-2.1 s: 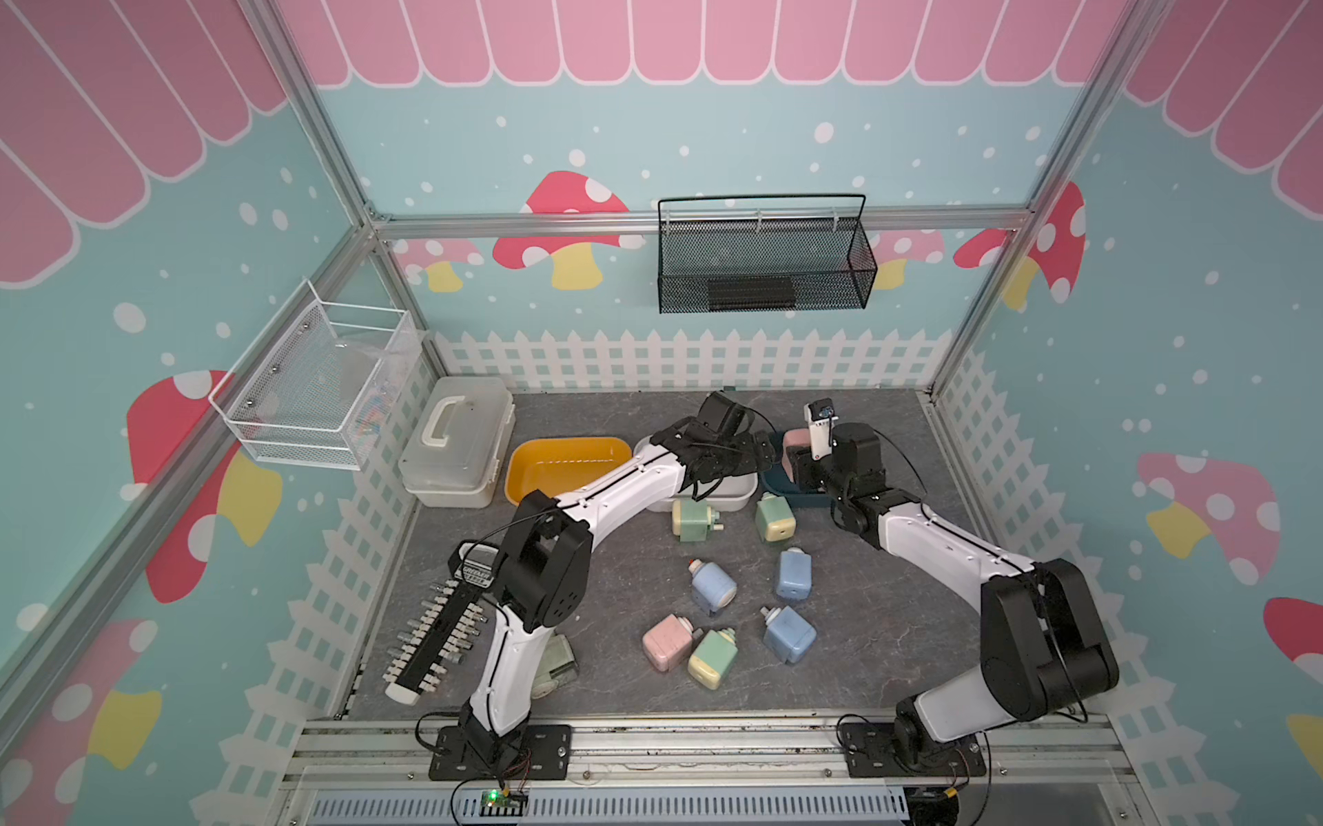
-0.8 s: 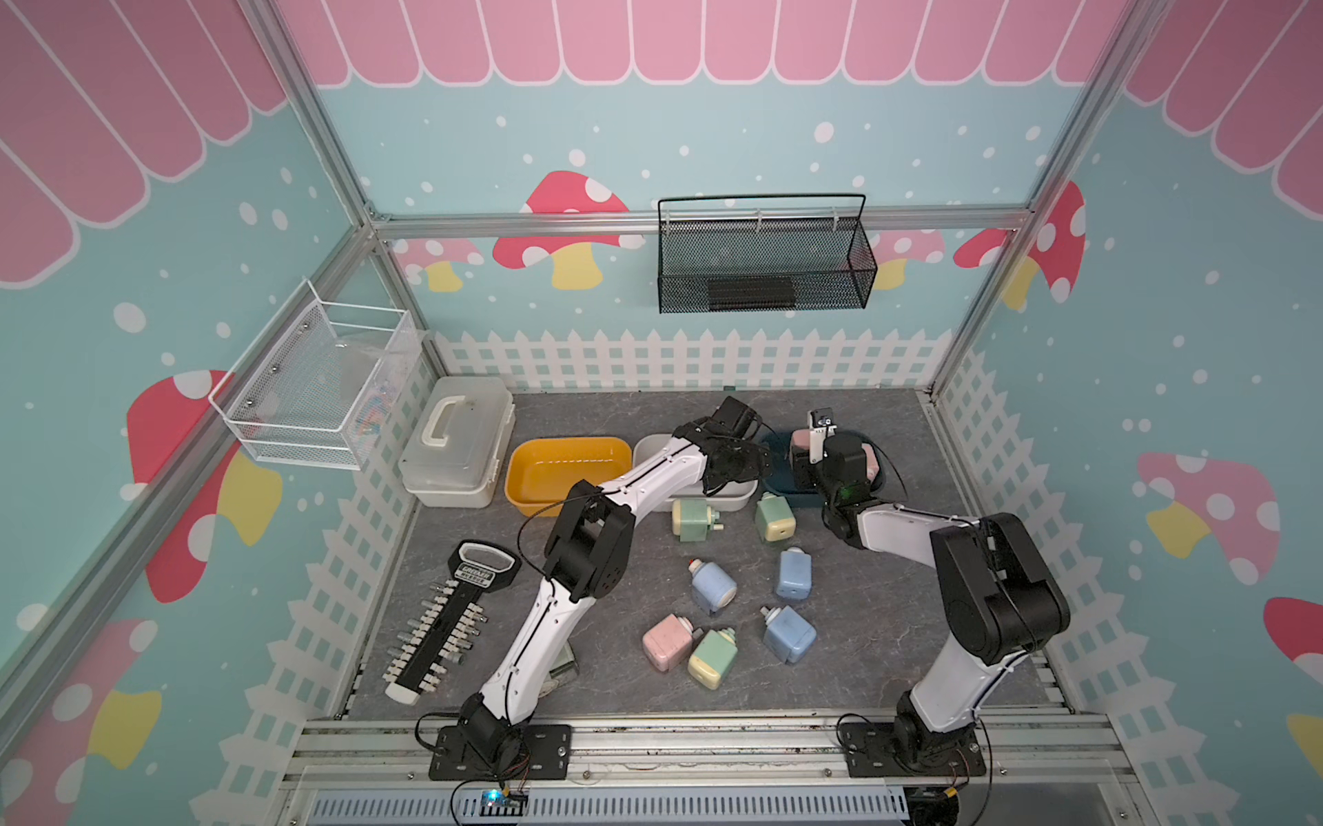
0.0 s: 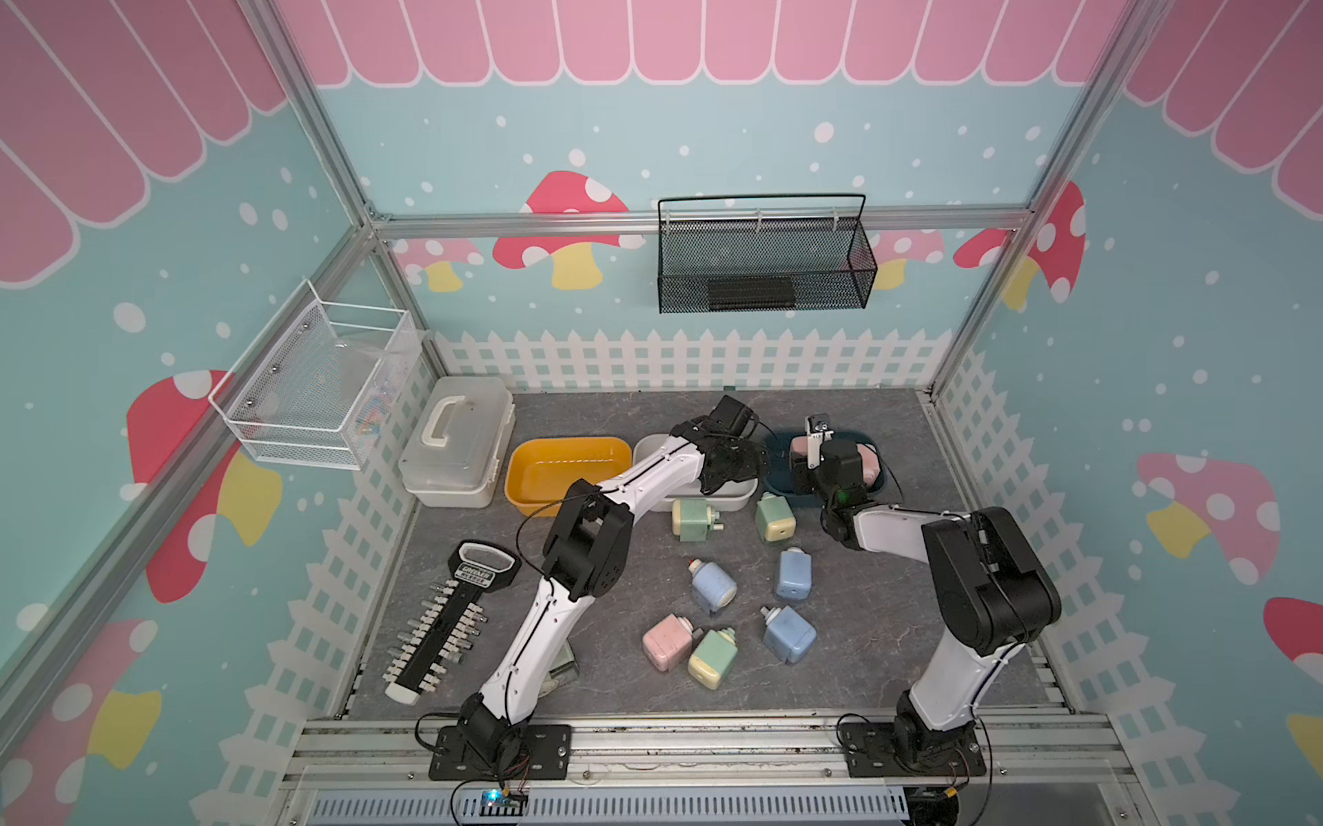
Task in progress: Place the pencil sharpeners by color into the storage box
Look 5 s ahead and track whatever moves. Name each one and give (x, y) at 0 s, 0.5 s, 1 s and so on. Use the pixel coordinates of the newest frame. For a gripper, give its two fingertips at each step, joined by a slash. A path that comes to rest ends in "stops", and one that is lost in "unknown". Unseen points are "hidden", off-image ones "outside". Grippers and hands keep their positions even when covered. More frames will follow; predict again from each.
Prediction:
robot's left gripper: (725, 479)/(767, 468) (724, 480)/(767, 469) (724, 483)/(766, 472) (725, 483)/(767, 472) (726, 485)/(768, 472) (726, 486)/(767, 474) (726, 486)/(769, 475) (729, 476)/(774, 467) (699, 487)/(747, 478) (627, 506)/(674, 490) (582, 520)/(626, 494)
robot's right gripper: (795, 454)/(820, 451) (793, 457)/(821, 453) (787, 448)/(830, 441) (787, 456)/(834, 446) (794, 467)/(840, 456) (794, 467)/(840, 455) (791, 468)/(836, 454) (786, 459)/(832, 443) (754, 493)/(784, 452) (727, 561)/(723, 500) (699, 615)/(676, 565)

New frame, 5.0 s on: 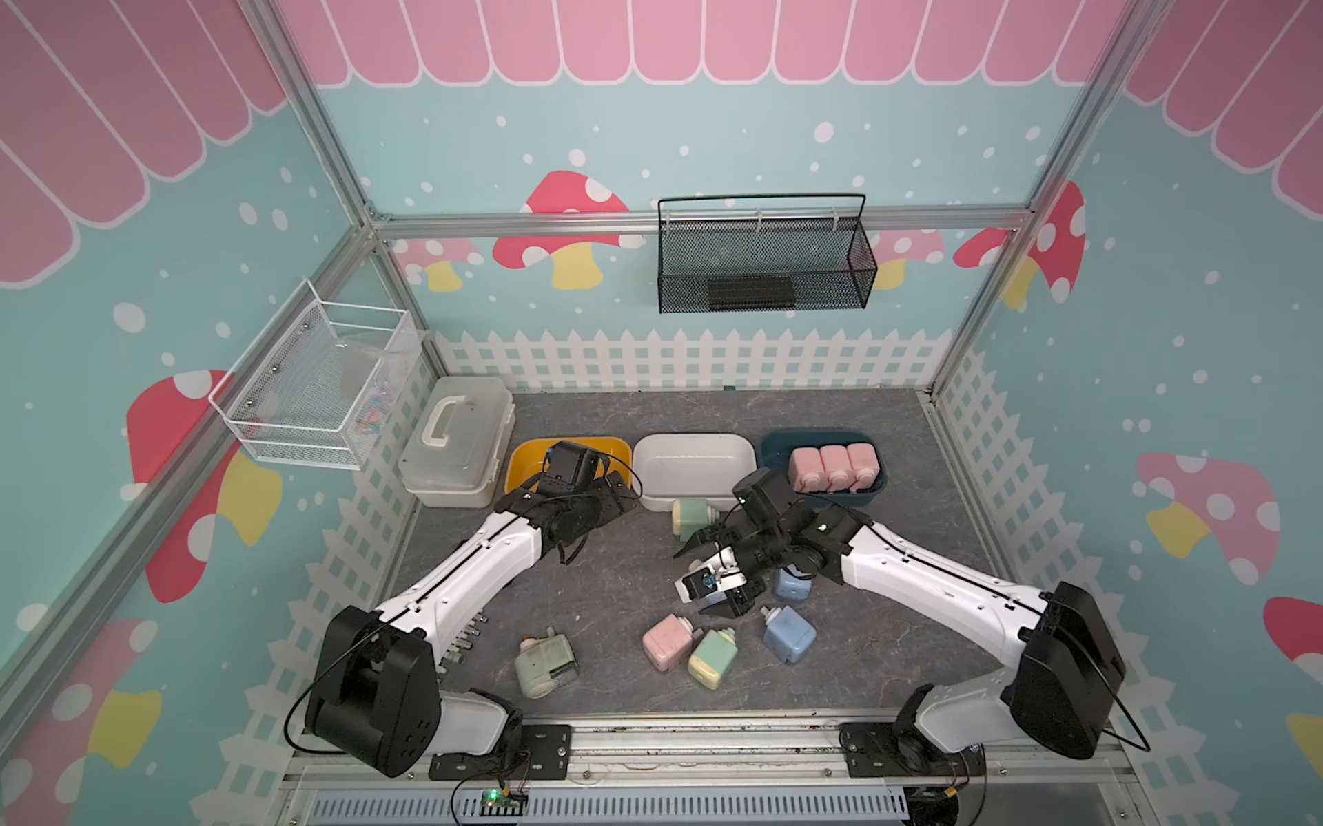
pink pencil sharpener: (668, 640) (670, 642) (670, 644) (666, 642) (661, 639) (675, 602) (701, 541) (727, 481) (757, 460) (777, 457) (781, 463)
robot's left gripper: (584, 519)/(628, 494) (579, 520)/(622, 494) (578, 523)/(620, 496) (577, 524)/(620, 497) (576, 524)/(619, 497) (577, 526)/(620, 499) (583, 525)/(625, 499) (606, 518)/(650, 498) (654, 502)/(700, 493) stops
robot's right gripper: (700, 611)/(678, 560) (689, 643)/(659, 602) (680, 658)/(653, 624) (679, 655)/(658, 630) (675, 654)/(653, 629) (668, 624)/(651, 596) (675, 535)/(677, 504) (722, 486)/(739, 464) (751, 458)/(775, 446) (764, 453)/(789, 447) (771, 455)/(797, 450)

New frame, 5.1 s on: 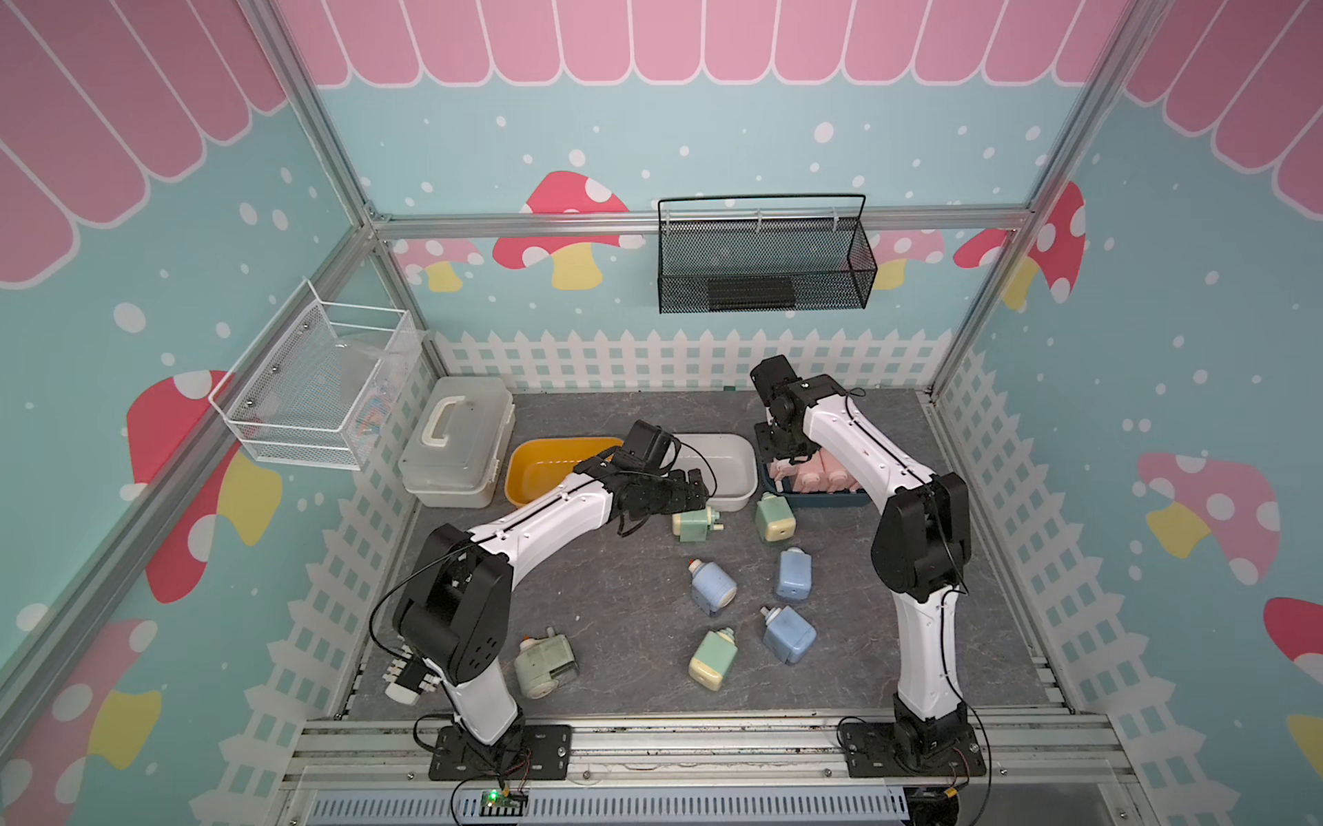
robot's left gripper: (661, 504)/(707, 496) (660, 507)/(705, 499) (658, 508)/(704, 501) (656, 510)/(703, 503) (655, 511)/(701, 505) (644, 506)/(690, 498) (617, 474)/(661, 464) (628, 470)/(671, 461) (637, 471)/(679, 462) (631, 469)/(675, 461) (653, 487)/(700, 485)
robot's right gripper: (770, 453)/(796, 448) (766, 454)/(791, 448) (767, 465)/(792, 460) (767, 464)/(793, 460) (767, 465)/(796, 460) (760, 462)/(808, 456) (774, 472)/(824, 463) (779, 468)/(830, 455) (777, 480)/(826, 464) (765, 503)/(810, 484) (758, 533)/(799, 518)

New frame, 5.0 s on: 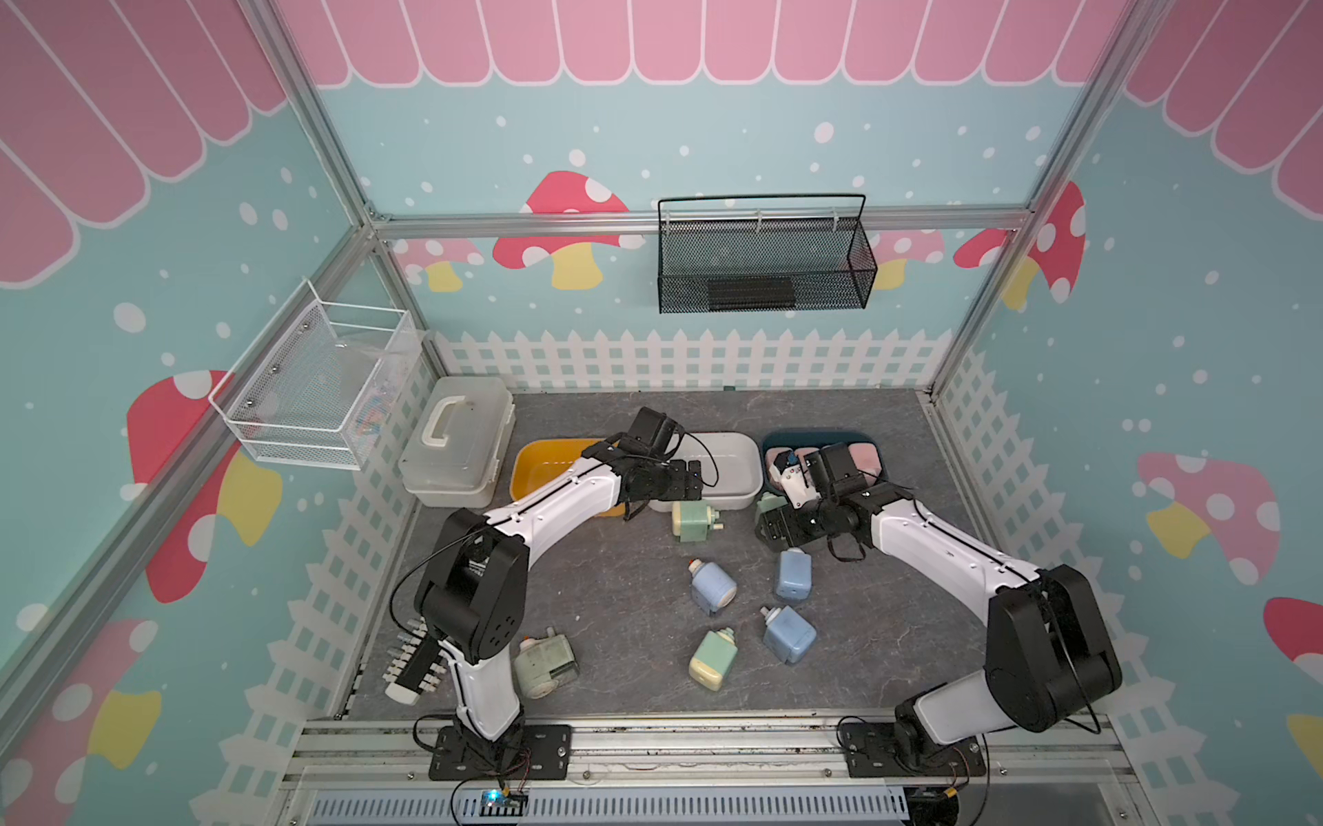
robot's left gripper: (653, 487)/(700, 485) (649, 493)/(696, 490) (649, 493)/(696, 490) (647, 495)/(694, 492) (642, 493)/(689, 491) (626, 499)/(674, 493) (615, 503)/(664, 496) (615, 503)/(663, 496) (618, 504)/(666, 496) (621, 505)/(668, 498) (629, 498)/(676, 491)
robot's right gripper: (758, 533)/(799, 518) (748, 541)/(788, 527) (731, 547)/(767, 535) (742, 543)/(767, 506) (752, 512)/(729, 465) (775, 527)/(740, 492) (775, 532)/(745, 502) (776, 530)/(746, 499) (778, 533)/(752, 507) (775, 533)/(753, 510) (776, 538)/(758, 519)

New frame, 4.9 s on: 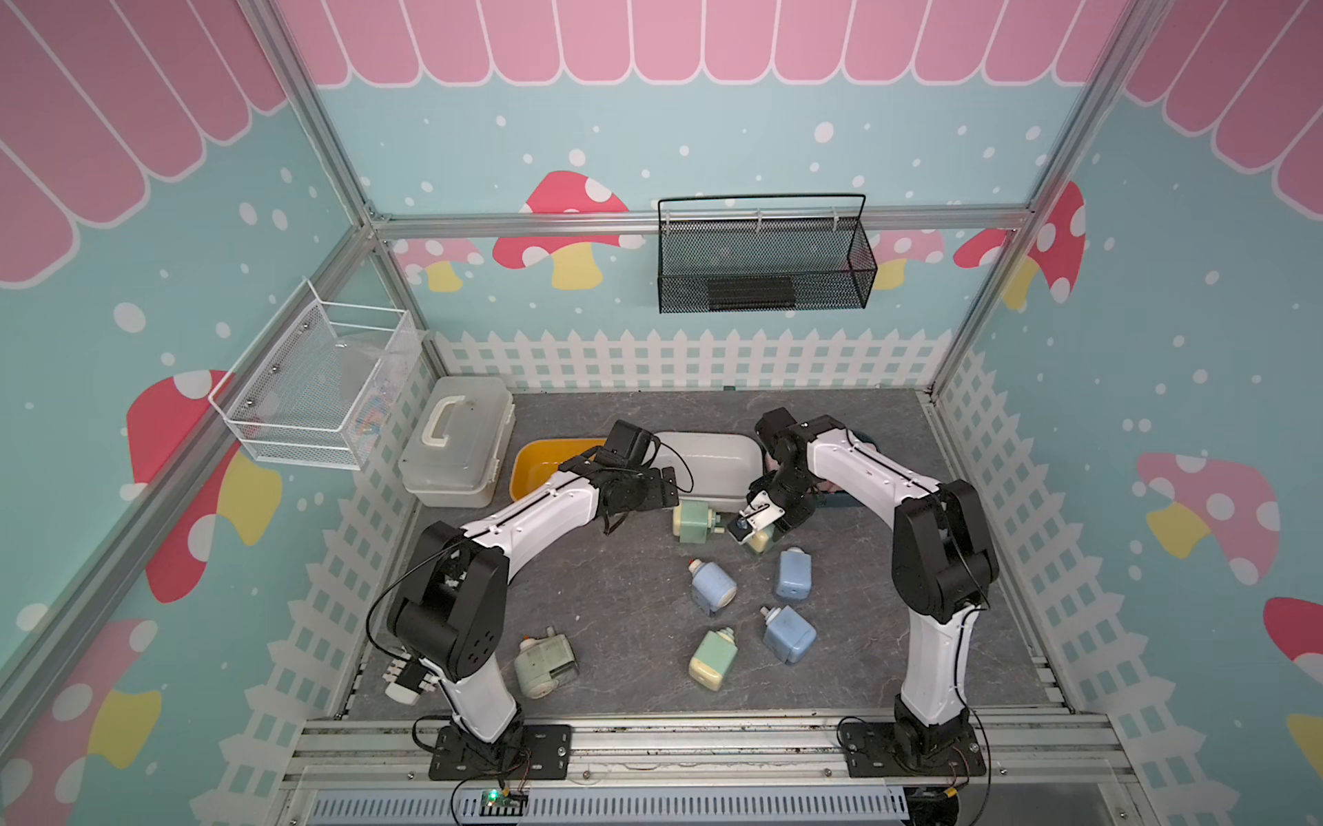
green pencil sharpener: (761, 531) (755, 522) (736, 489) (736, 477) (750, 485) (749, 485) (744, 471) stops
robot's left gripper: (629, 499)/(675, 492) (623, 491)/(669, 480) (624, 486)/(670, 473) (622, 487)/(667, 474) (618, 487)/(662, 473) (614, 472)/(656, 456) (630, 466)/(670, 451) (640, 467)/(680, 453) stops
robot's right gripper: (774, 537)/(756, 518) (772, 533)/(756, 511) (749, 505)/(744, 479) (740, 493)/(746, 467) (750, 491)/(769, 476) (745, 490)/(768, 485) (739, 469)/(763, 469) stops

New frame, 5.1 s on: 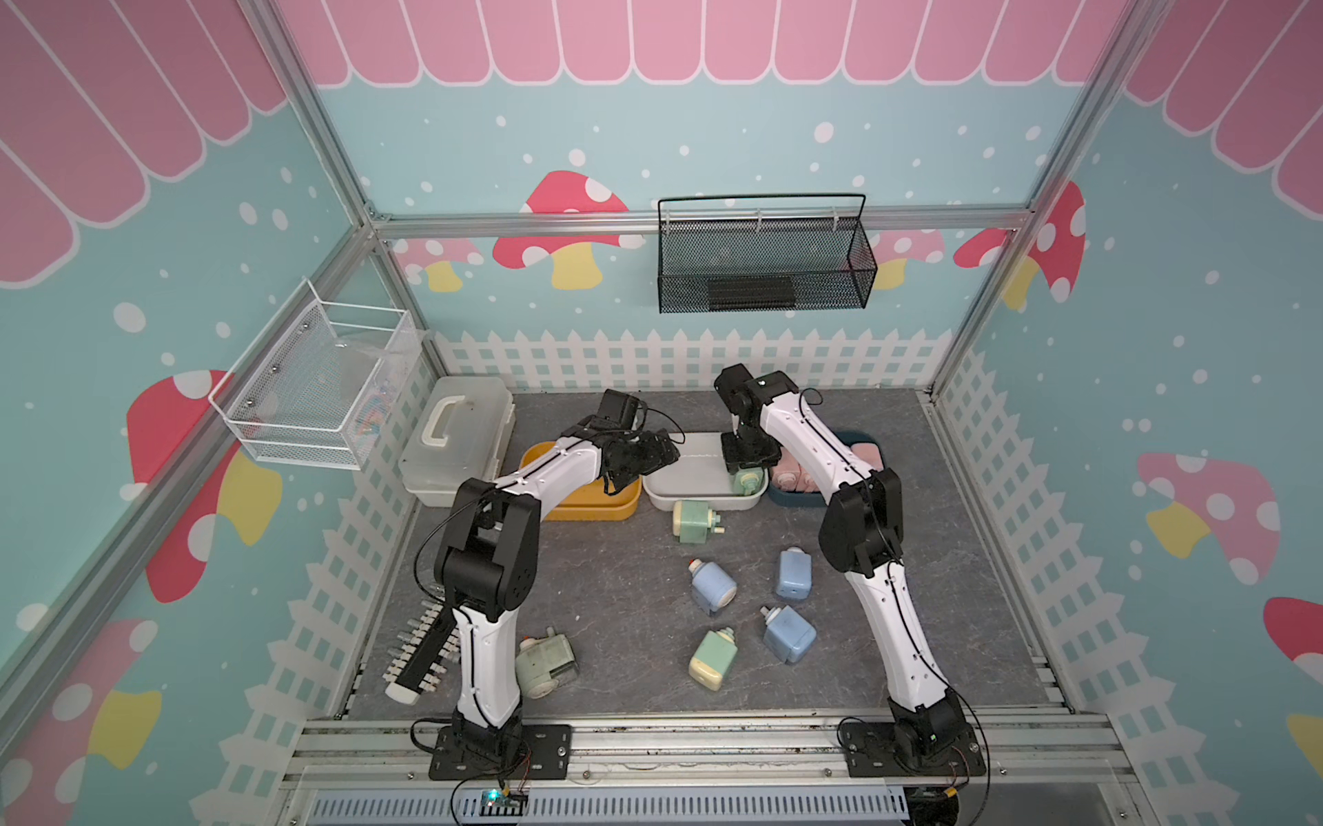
robot's right gripper: (735, 470)/(759, 467) (732, 472)/(760, 469) (729, 473)/(761, 468) (720, 465)/(767, 456) (727, 460)/(772, 446) (727, 460)/(772, 445) (729, 461)/(773, 445) (734, 462)/(777, 444) (732, 465)/(774, 446) stops

